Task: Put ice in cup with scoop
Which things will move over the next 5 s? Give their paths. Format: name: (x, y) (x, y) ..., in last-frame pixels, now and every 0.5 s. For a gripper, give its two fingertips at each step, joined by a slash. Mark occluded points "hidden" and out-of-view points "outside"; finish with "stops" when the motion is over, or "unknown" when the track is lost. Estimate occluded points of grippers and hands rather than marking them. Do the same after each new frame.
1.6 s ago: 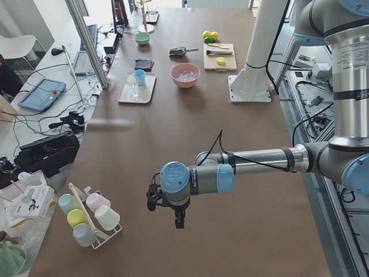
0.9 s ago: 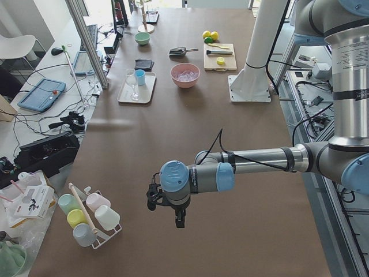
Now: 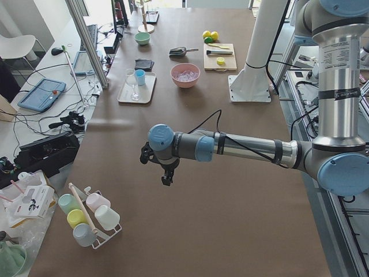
robot's left gripper: (171, 183)/(177, 164) (168, 151)/(180, 138) (174, 126)/(188, 118) (183, 107)/(197, 104) (190, 99)/(203, 97) (191, 98)/(204, 97) (189, 97)/(202, 97) (186, 93)/(199, 93) (183, 92)/(196, 91) stops
robot's right gripper: (184, 3)/outside (183, 3)/outside (183, 10)/(182, 5) (186, 23)/(187, 18) (190, 38)/(191, 32) (191, 50)/(192, 44) (194, 55)/(195, 48) (195, 55)/(196, 49) stops

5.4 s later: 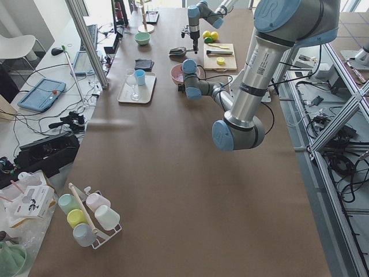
metal scoop: (180, 51) (179, 48) (177, 45) (175, 41) (172, 36) (171, 32) (175, 35) (180, 38) (184, 41) (188, 47) (190, 51)
robot's right gripper: (196, 55)/(196, 51) (196, 54)/(196, 52) (195, 51)/(195, 50) (189, 38)/(188, 37) (188, 32)/(187, 30) (188, 32)/(188, 31) (195, 32)/(194, 30) (201, 29)/(199, 27) (200, 30)/(198, 28) (200, 32)/(197, 31) (199, 32)/(196, 31)

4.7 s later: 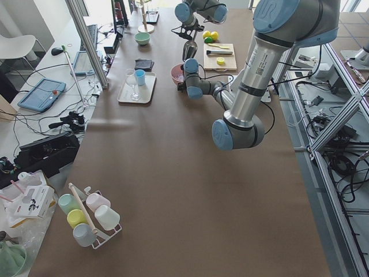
metal scoop: (190, 49) (189, 53) (189, 56) (187, 61) (186, 65) (185, 67) (184, 68) (184, 69) stops
ice cube: hidden hidden hidden (183, 78) (182, 79) (182, 83) (182, 90) (182, 95) stops
robot's right gripper: (200, 32)/(198, 31) (198, 32)/(195, 31) (198, 34)/(195, 33) (197, 36)/(194, 35) (196, 41)/(193, 40) (195, 45)/(192, 44) (193, 49)/(190, 48) (193, 49)/(190, 48) (192, 50)/(190, 49) (192, 53)/(189, 52) (191, 55)/(188, 55)

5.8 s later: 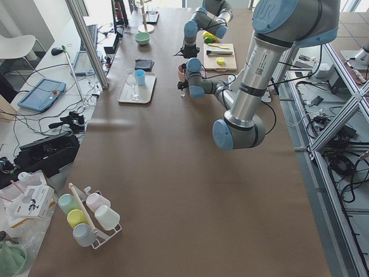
metal scoop: (189, 70) (188, 70) (187, 70) (185, 70) (183, 70) (181, 70) (179, 69) (179, 67) (180, 64) (179, 60) (176, 55)
robot's right gripper: (192, 58)/(189, 58) (192, 58)/(189, 58) (190, 56)/(187, 57) (186, 57)/(184, 57) (183, 57)/(180, 57) (180, 56)/(177, 56) (180, 56)/(178, 55) (182, 56)/(180, 56) (183, 55)/(180, 55) (183, 53)/(181, 53) (181, 49)/(179, 49)

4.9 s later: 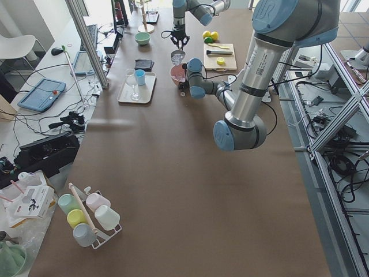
metal scoop: (178, 57) (170, 52) (163, 47) (155, 42) (149, 45) (143, 47) (139, 49) (142, 53) (145, 55) (149, 57) (153, 58)
robot's right gripper: (182, 51)/(180, 51) (179, 46)/(177, 45) (176, 44)/(174, 43) (174, 41)/(173, 39) (167, 43)/(165, 41) (162, 43)/(161, 41) (159, 44)/(158, 42) (162, 44)/(161, 42) (166, 49)/(165, 47) (171, 49)/(170, 47) (173, 49)/(172, 47)

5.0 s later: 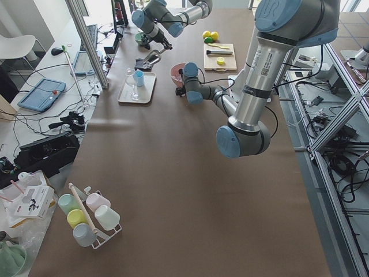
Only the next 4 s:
metal scoop: (153, 58) (153, 59) (156, 56) (159, 51) (164, 46) (169, 41) (174, 42) (179, 48) (182, 51)
robot's left gripper: (181, 96)/(194, 94) (172, 108)/(186, 103) (166, 125)/(180, 118) (166, 150)/(181, 141) (167, 181)/(182, 168) (172, 210)/(186, 193) (174, 214)/(188, 197) stops
robot's right gripper: (173, 49)/(172, 47) (173, 50)/(172, 47) (173, 50)/(172, 47) (175, 48)/(174, 46) (186, 40)/(186, 38) (190, 41)/(190, 39) (193, 47)/(193, 45) (197, 53)/(197, 51) (199, 54)/(199, 52)

